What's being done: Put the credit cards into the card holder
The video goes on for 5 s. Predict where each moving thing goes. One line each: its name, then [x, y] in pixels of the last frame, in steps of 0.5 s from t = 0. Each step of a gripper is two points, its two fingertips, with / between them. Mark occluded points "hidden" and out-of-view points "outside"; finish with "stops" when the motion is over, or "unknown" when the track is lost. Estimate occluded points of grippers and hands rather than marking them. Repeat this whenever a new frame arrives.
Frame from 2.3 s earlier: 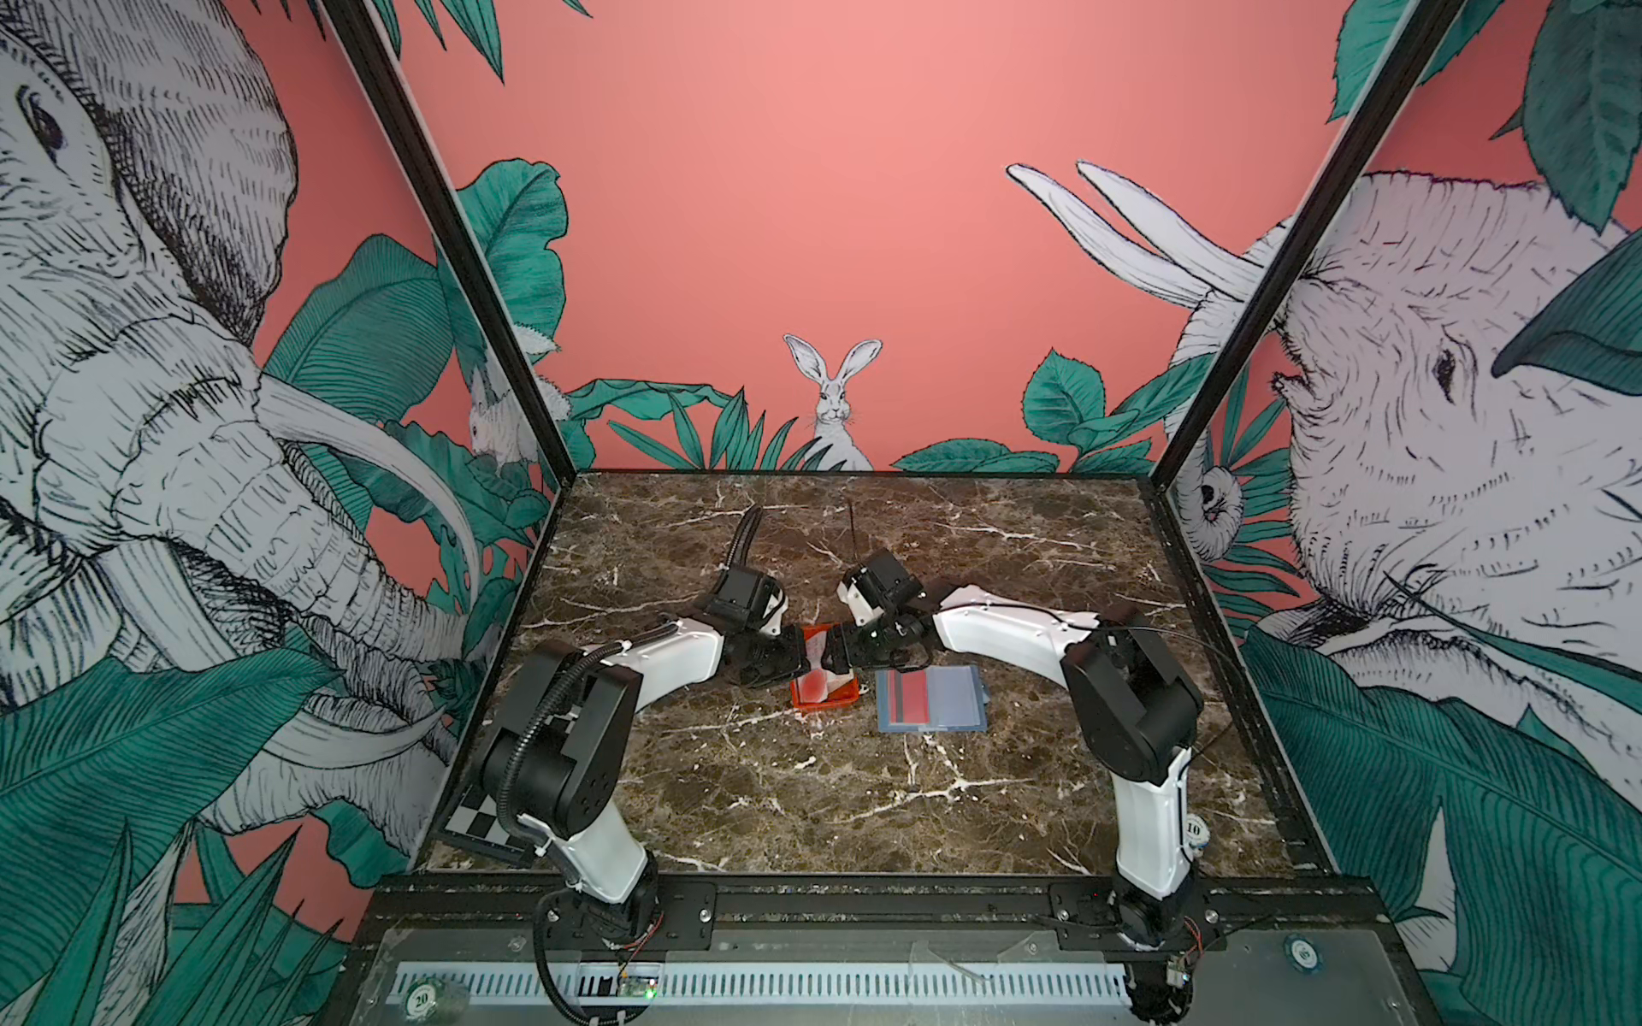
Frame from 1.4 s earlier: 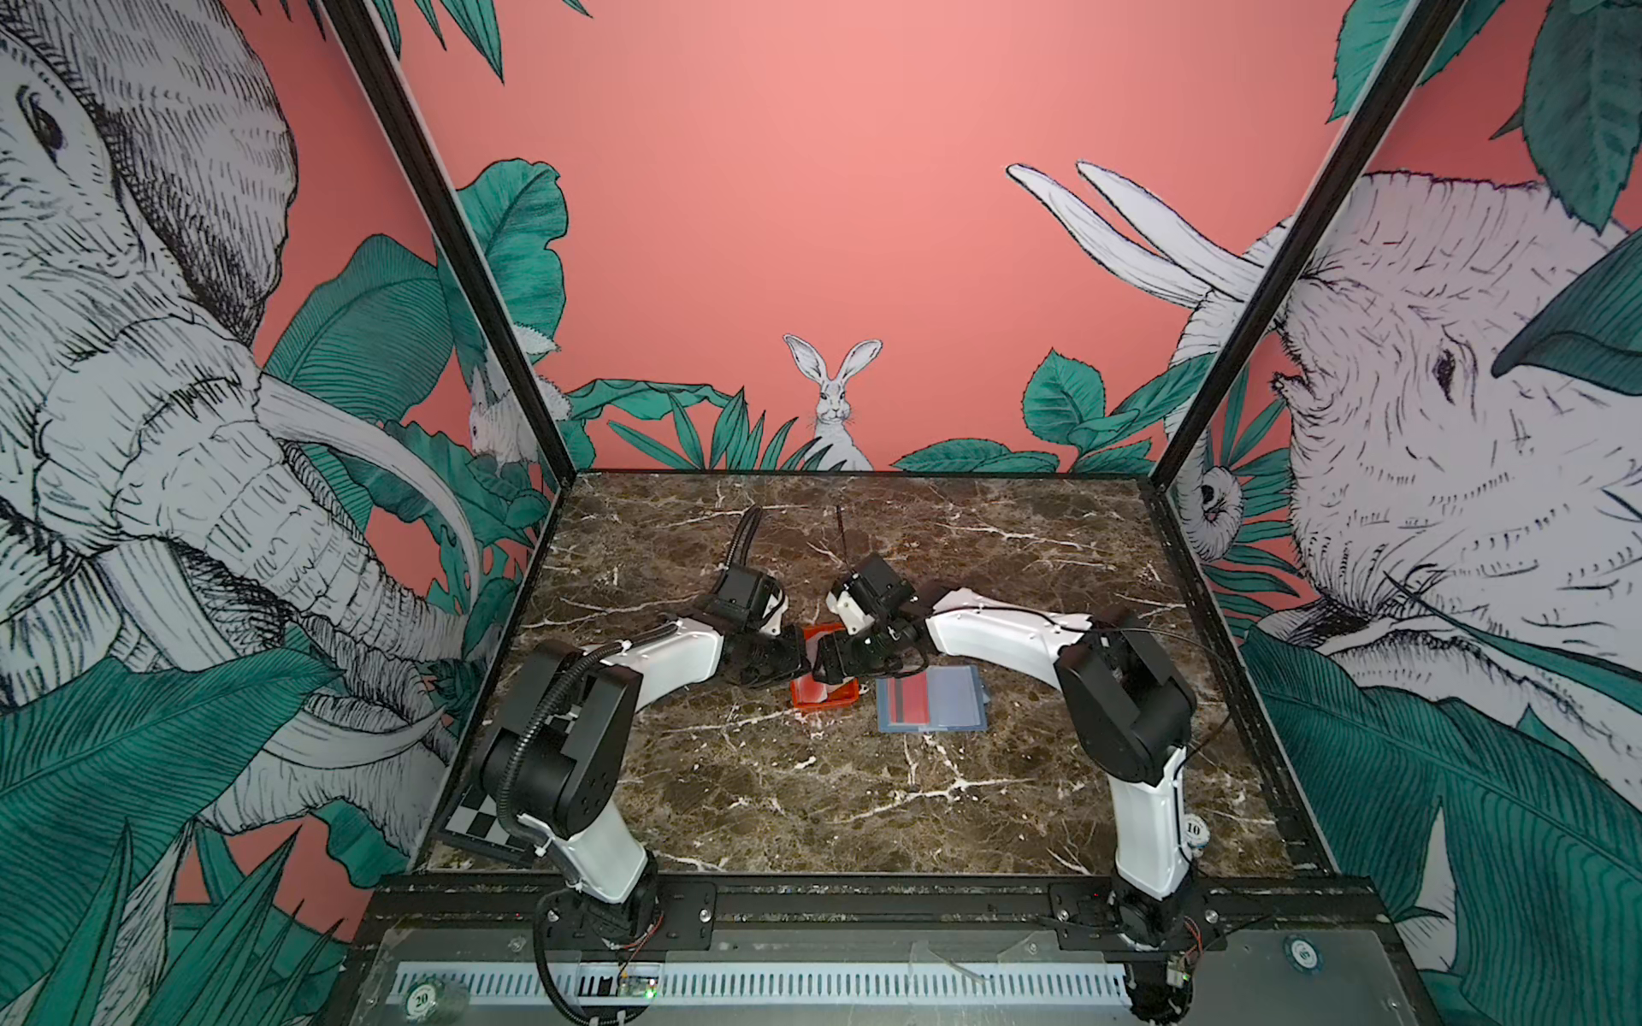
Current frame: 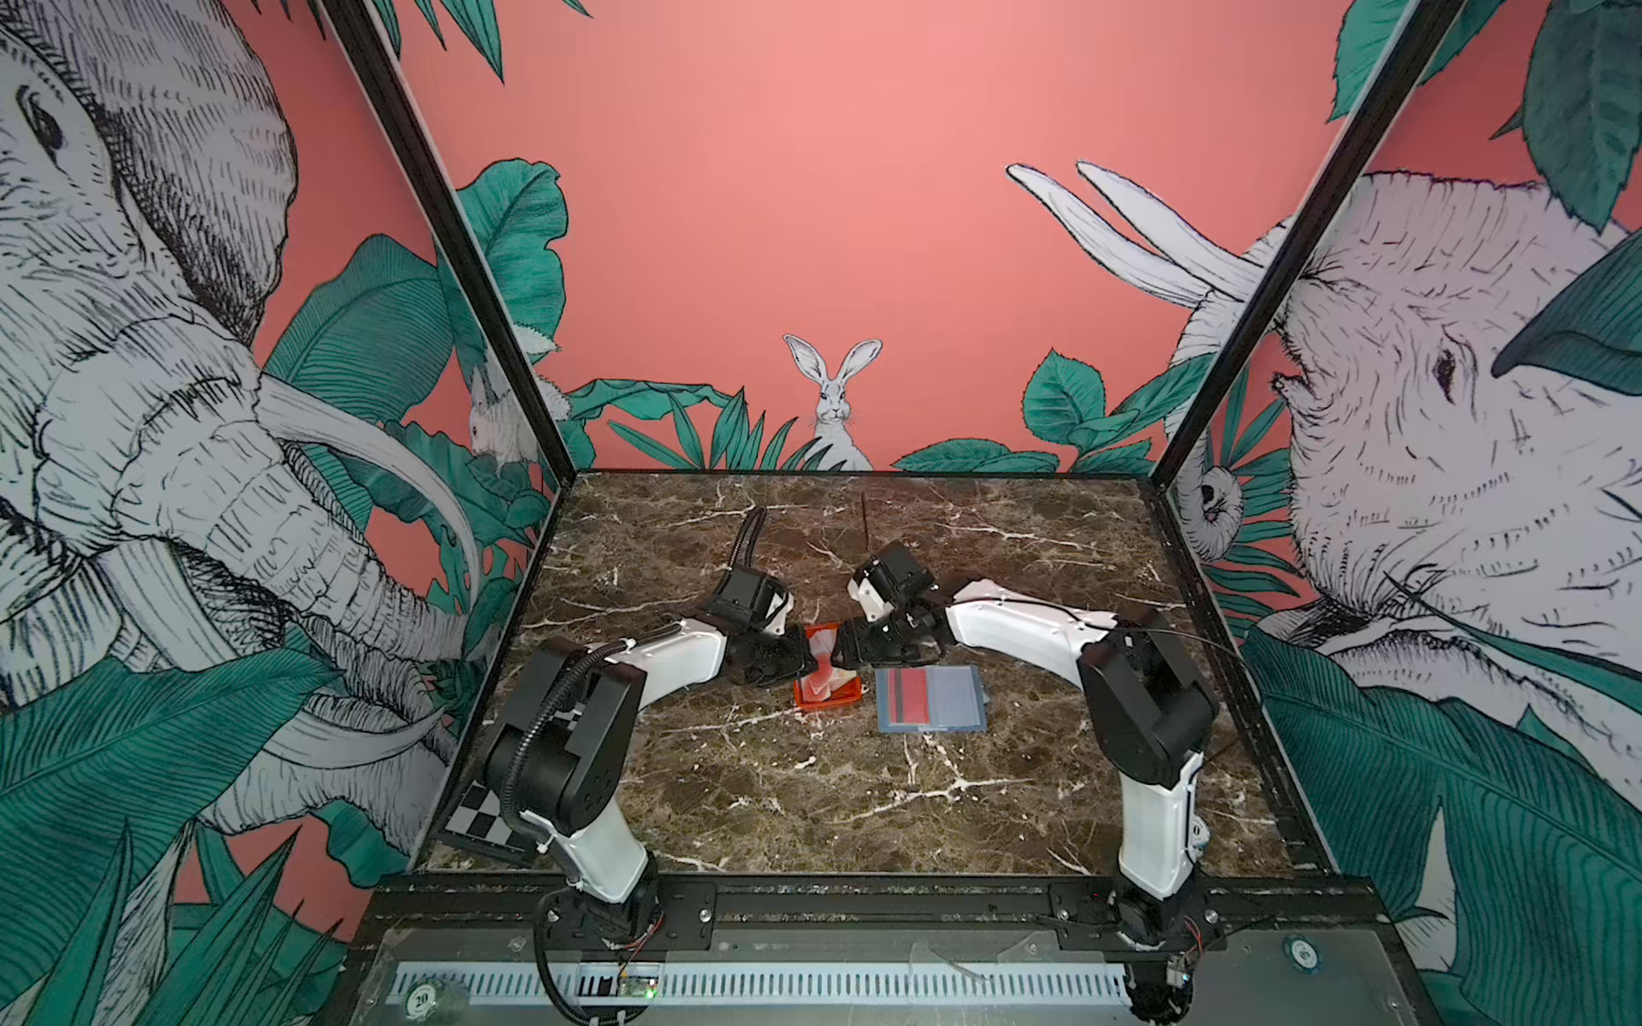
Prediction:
red and white credit card: [824, 662] [824, 659] [821, 659] [821, 659] [864, 642] [923, 629] [956, 614] [945, 594] [934, 579] [927, 589] [919, 604]
left gripper: [816, 669]/[813, 659] [818, 669]/[816, 659] [816, 669]/[813, 659] [816, 669]/[813, 659] [827, 657]/[826, 645] [854, 647]/[854, 635] [889, 630]/[891, 619] [909, 611]/[908, 599] [922, 597]/[919, 587] [919, 603]/[917, 597] [913, 614]/[913, 608]
right gripper: [834, 664]/[836, 649] [834, 657]/[839, 644] [829, 667]/[831, 654] [829, 667]/[831, 657] [875, 654]/[876, 645] [937, 645]/[937, 637] [972, 632]/[972, 626] [963, 612]/[963, 607] [954, 600]/[956, 593] [966, 624]/[968, 615] [980, 653]/[982, 643]

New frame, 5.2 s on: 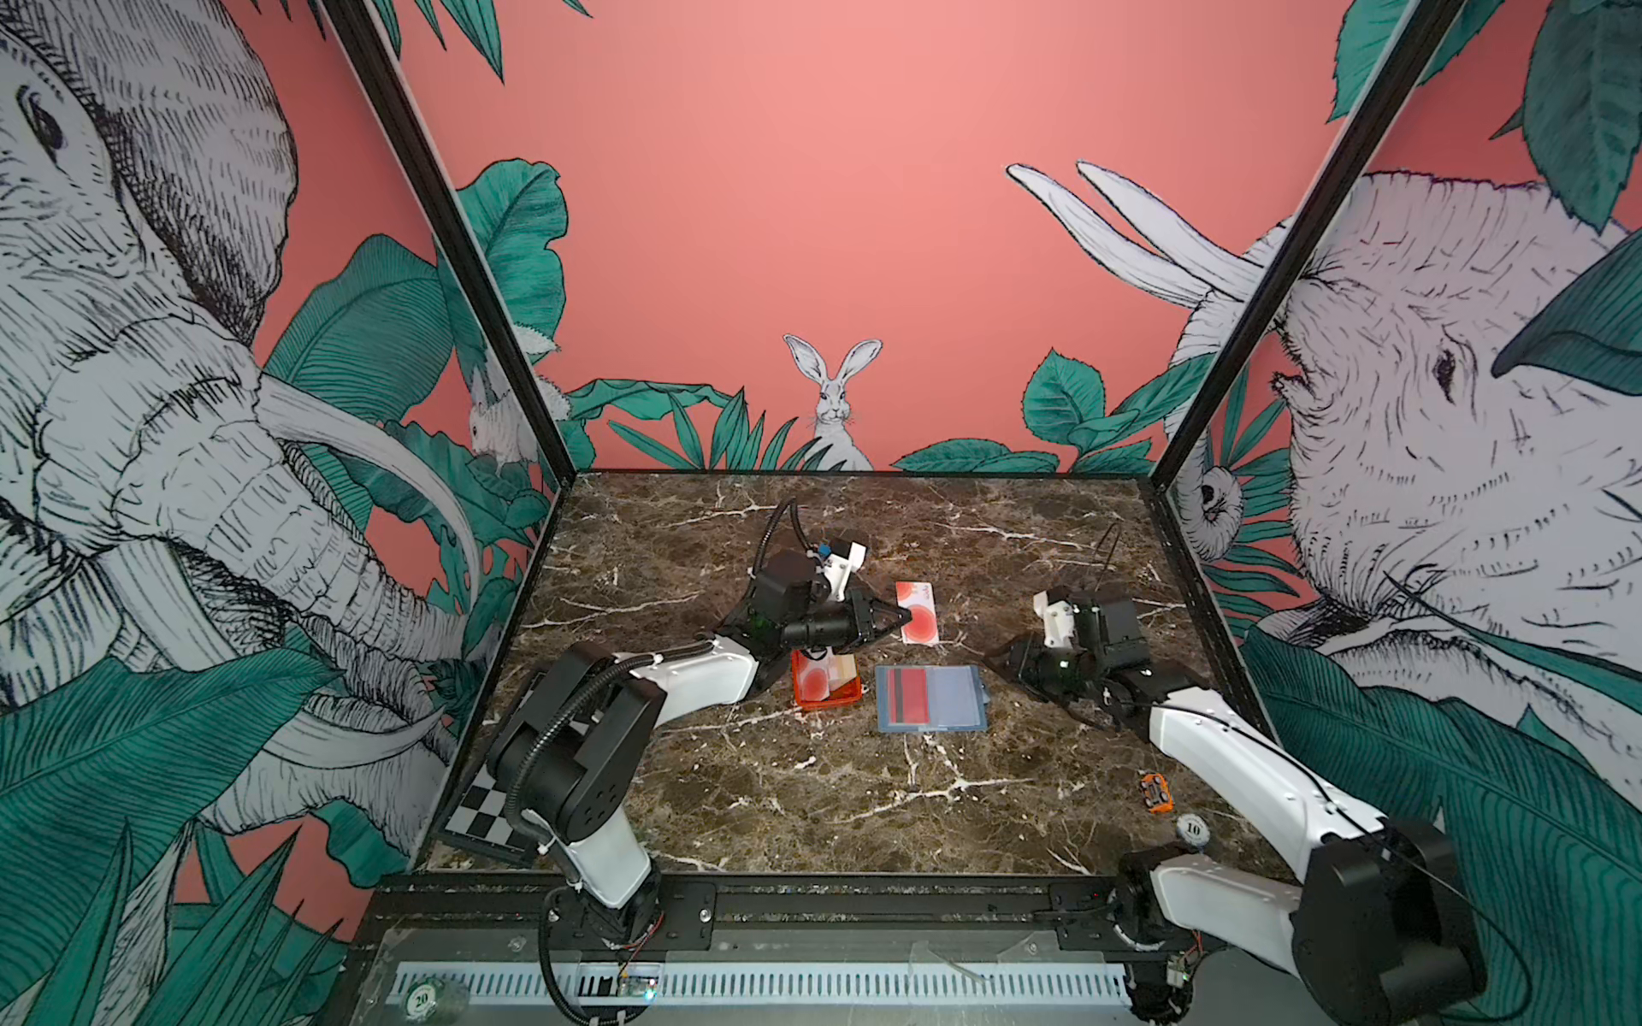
red and white credit card: [916, 610] [916, 640] [916, 669] [913, 677] [911, 685] stops
left gripper: [911, 618]/[911, 613] [912, 646]/[912, 641] [913, 675]/[913, 669] [912, 681]/[912, 676] [911, 688]/[911, 683] stops
right gripper: [985, 664]/[988, 654] [995, 685]/[998, 675] [1006, 705]/[1008, 695] [987, 709]/[990, 699] [970, 713]/[972, 703] stops

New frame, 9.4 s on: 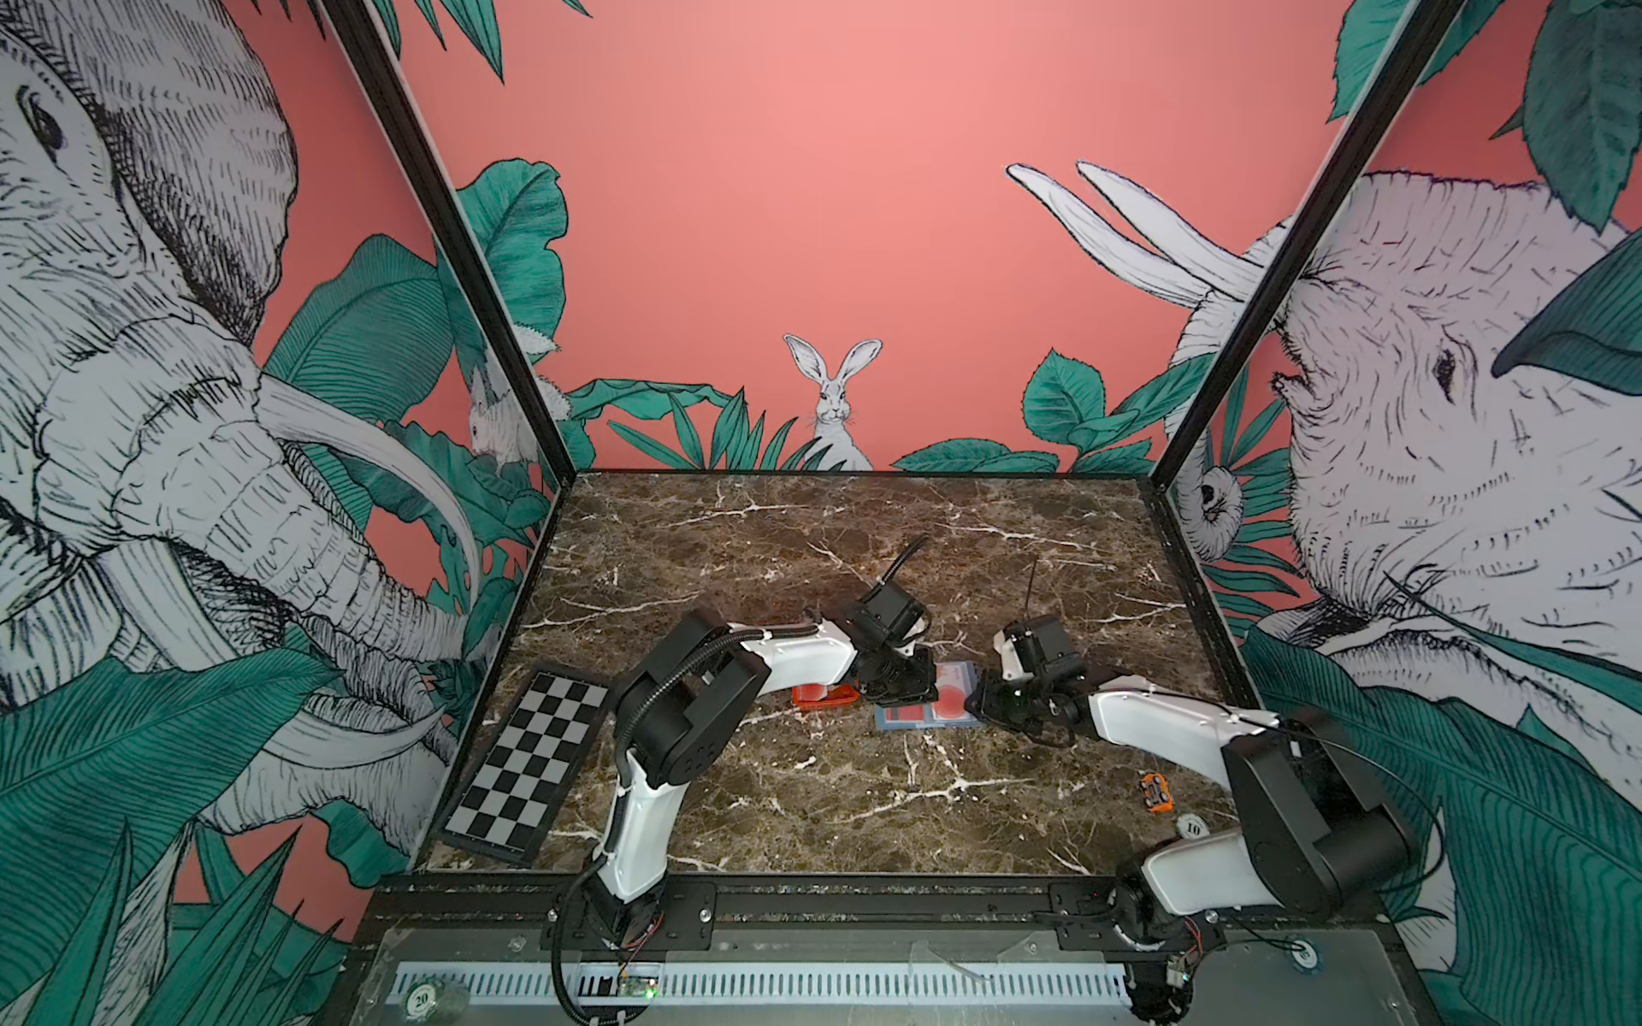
left gripper: [939, 698]/[939, 690] [931, 700]/[931, 690] [931, 700]/[931, 690] [934, 698]/[934, 690] [917, 667]/[917, 655] [875, 651]/[875, 638] [890, 662]/[890, 650] [913, 678]/[913, 667] [926, 685]/[926, 675] stops
right gripper: [965, 708]/[970, 698] [970, 708]/[972, 698] [960, 705]/[962, 695] [954, 700]/[957, 690] [940, 684]/[943, 674] [918, 672]/[921, 661] [941, 682]/[943, 669] [964, 679]/[965, 666] [980, 680]/[980, 667] [965, 698]/[970, 687] [952, 700]/[954, 690]

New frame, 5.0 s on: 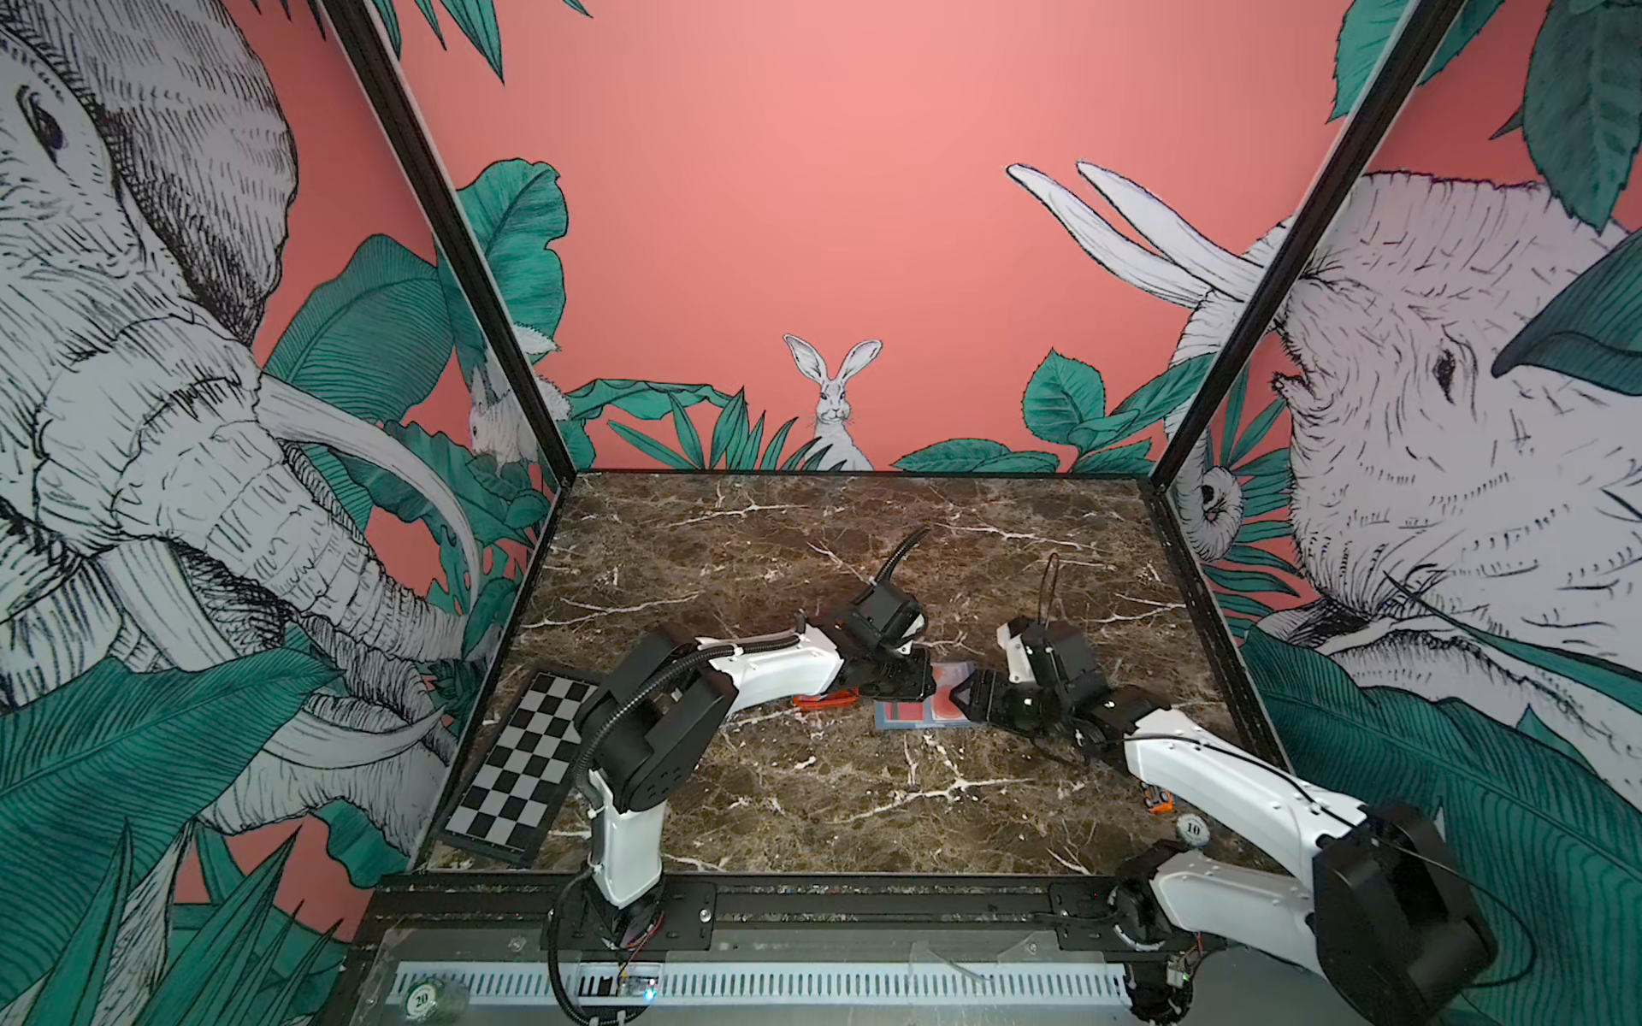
left gripper: [934, 693]/[934, 682] [932, 700]/[934, 689] [931, 703]/[935, 693] [931, 703]/[936, 693] [931, 703]/[936, 693] [931, 697]/[939, 684] [908, 687]/[914, 674] [875, 680]/[880, 666] [843, 673]/[846, 658] [823, 677]/[824, 662] [813, 680]/[813, 666]
right gripper: [952, 700]/[954, 690] [955, 704]/[958, 693] [956, 707]/[960, 696] [954, 708]/[960, 698] [951, 704]/[954, 694] [945, 701]/[950, 691] [928, 691]/[933, 679] [906, 678]/[910, 664] [884, 664]/[887, 649] [849, 652]/[852, 636] [838, 669]/[841, 656]

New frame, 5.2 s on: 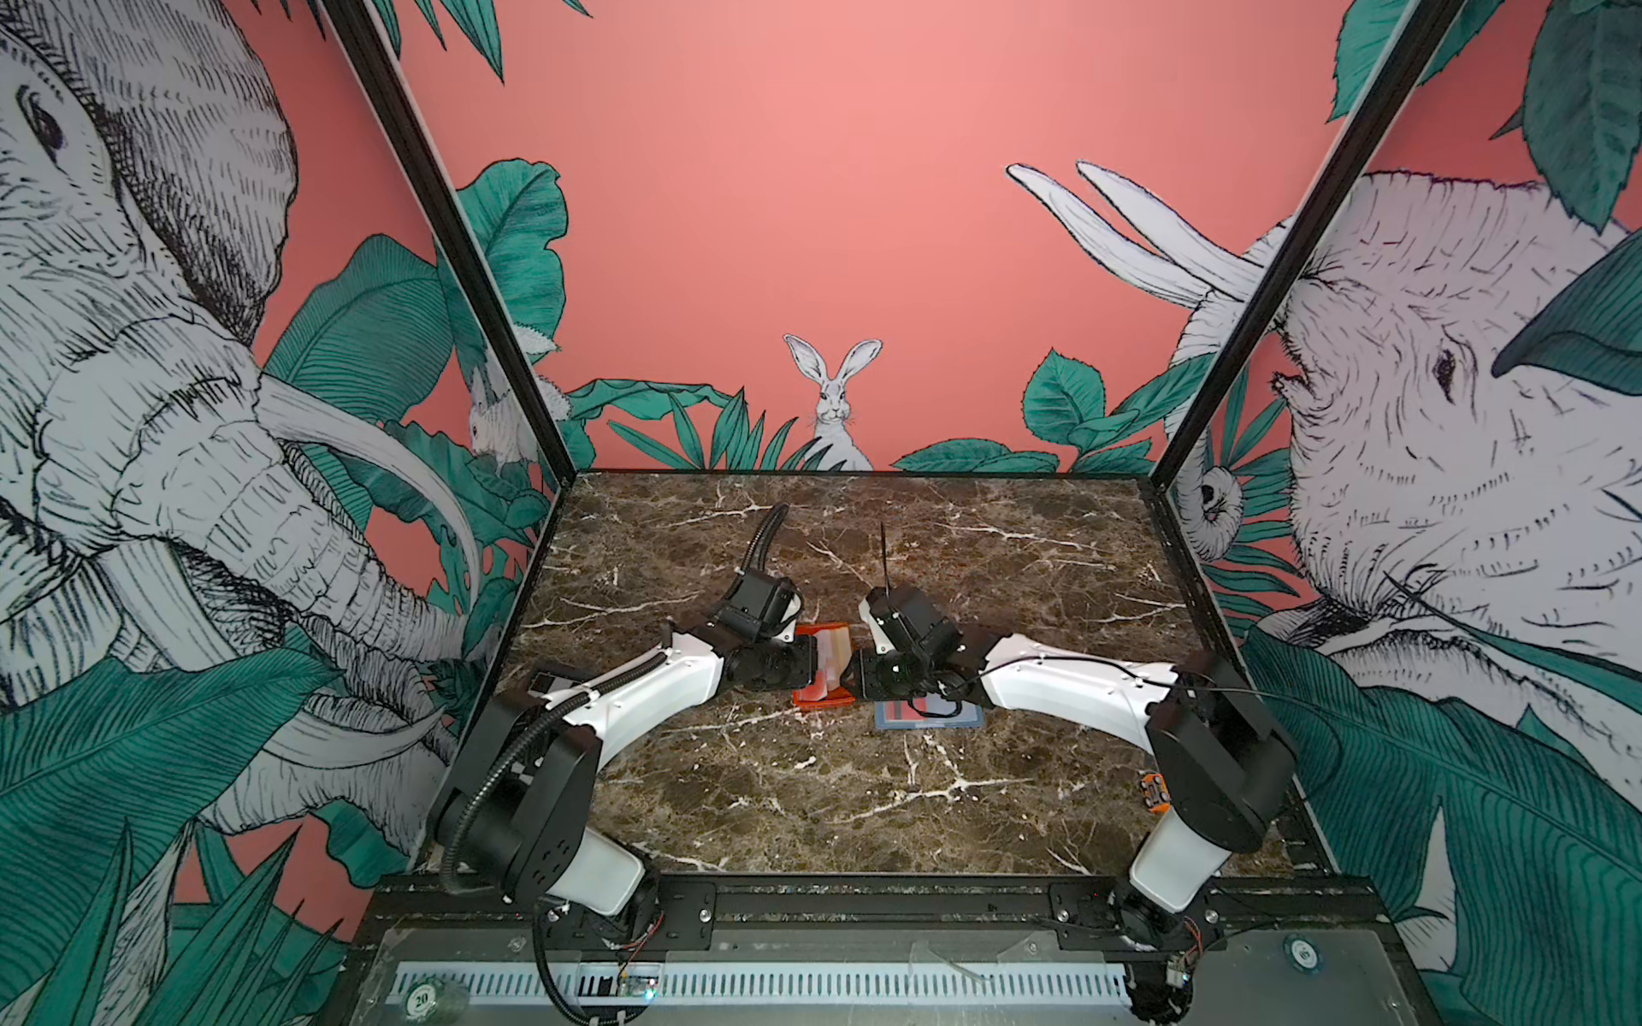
red and white credit card: [818, 667] [817, 665] [816, 664] [816, 664] [816, 664] [816, 664] [817, 660] [846, 647] [892, 632] [911, 621] [909, 620]
left gripper: [811, 680]/[811, 667] [804, 697]/[803, 685] [800, 708]/[798, 695] [800, 707]/[798, 695] [802, 705]/[799, 694] [803, 704]/[800, 693] [806, 703]/[804, 693] [830, 687]/[828, 674] [866, 660]/[865, 643] [894, 640]/[892, 626] [902, 630]/[900, 622]
right gripper: [842, 685]/[844, 672] [837, 688]/[839, 675] [833, 691]/[835, 678] [829, 693]/[831, 680] [825, 694]/[827, 678] [822, 694]/[825, 676] [829, 683]/[831, 670] [863, 669]/[865, 659] [912, 655]/[912, 646] [931, 644]/[931, 638] [931, 643]/[931, 636]

